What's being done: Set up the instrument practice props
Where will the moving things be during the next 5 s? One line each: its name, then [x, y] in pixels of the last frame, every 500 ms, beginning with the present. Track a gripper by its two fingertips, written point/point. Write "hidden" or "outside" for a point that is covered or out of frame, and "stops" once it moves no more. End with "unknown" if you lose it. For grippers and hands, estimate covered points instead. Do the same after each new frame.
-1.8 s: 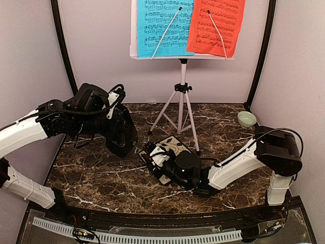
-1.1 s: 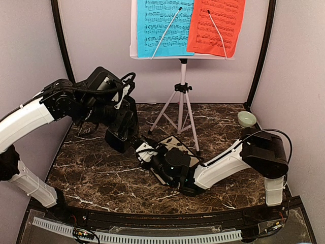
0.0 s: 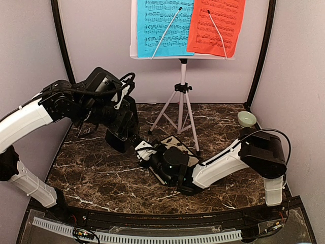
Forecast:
black metronome: [122, 127] [122, 125] [122, 124] [122, 129] [122, 145] [128, 163] [135, 175] [135, 177] stops
clear plastic metronome cover: [120, 123] [120, 121] [119, 121] [118, 126] [117, 140] [121, 159] [126, 171] [127, 174] stops
left gripper: [133, 124]/[125, 117] [132, 122]/[125, 115] [132, 121]/[124, 115] [131, 126]/[123, 119] [130, 141]/[123, 134] [134, 159]/[127, 151] [139, 171]/[133, 162] [139, 173]/[131, 160] [134, 171]/[124, 156] [130, 173]/[121, 160] [131, 171]/[123, 159]
right gripper: [133, 139]/[139, 135] [133, 137]/[138, 134] [134, 135]/[136, 134] [133, 138]/[135, 137] [135, 153]/[136, 151] [143, 157]/[144, 155] [148, 149]/[151, 146] [143, 146]/[146, 143] [132, 150]/[135, 146] [125, 158]/[128, 154] [125, 158]/[127, 154]

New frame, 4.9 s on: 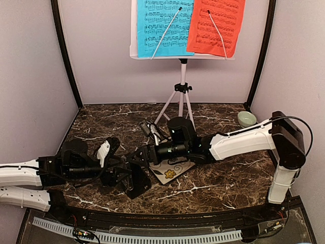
clear plastic metronome cover: [126, 174] [126, 174] [126, 174] [126, 174] [124, 174] [122, 175] [113, 166] [104, 150] [107, 148] [110, 145] [112, 144]
left gripper: [132, 172]/[123, 160] [128, 166]/[123, 157] [128, 164]/[125, 157] [128, 163]/[125, 157] [126, 164]/[123, 157] [123, 166]/[120, 159] [115, 156]/[112, 149] [108, 138]/[106, 136] [114, 137]/[111, 136] [120, 137]/[116, 136] [120, 142]/[116, 141]
right gripper: [125, 158]/[127, 154] [125, 159]/[127, 154] [125, 158]/[127, 154] [124, 158]/[126, 153] [123, 158]/[125, 153] [122, 158]/[124, 153] [122, 157]/[124, 153] [123, 158]/[125, 153] [128, 159]/[130, 154] [132, 160]/[134, 155] [144, 172]/[147, 168]

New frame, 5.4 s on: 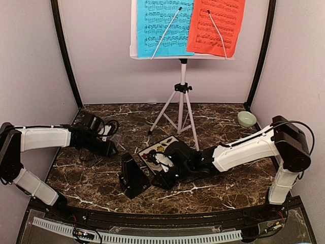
black metronome: [134, 177] [130, 174] [127, 170] [129, 168] stops
left gripper: [117, 154]/[117, 151] [118, 170]/[118, 167] [116, 172]/[116, 170] [118, 173]/[118, 171] [119, 170]/[119, 168] [119, 169]/[119, 167] [119, 168]/[119, 166] [119, 168]/[119, 166] [119, 168]/[119, 166] [119, 168]/[119, 166] [116, 162]/[116, 160]
right gripper: [151, 184]/[153, 180] [140, 179]/[142, 175] [137, 169]/[137, 165] [135, 165]/[135, 161] [126, 164]/[127, 161] [125, 163]/[125, 160] [125, 163]/[126, 160] [123, 162]/[124, 159] [126, 166]/[127, 163] [133, 164]/[134, 161] [154, 158]/[155, 153]

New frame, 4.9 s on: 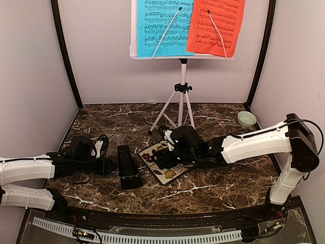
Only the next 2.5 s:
left gripper: [118, 167]/[118, 165] [110, 146]/[110, 144] [102, 125]/[101, 123] [102, 126]/[102, 123] [108, 105]/[107, 102] [107, 126]/[106, 123]
right gripper: [151, 159]/[152, 155] [163, 153]/[164, 149] [174, 147]/[176, 143] [171, 143]/[173, 140] [216, 110]/[220, 106] [232, 132]/[236, 128]

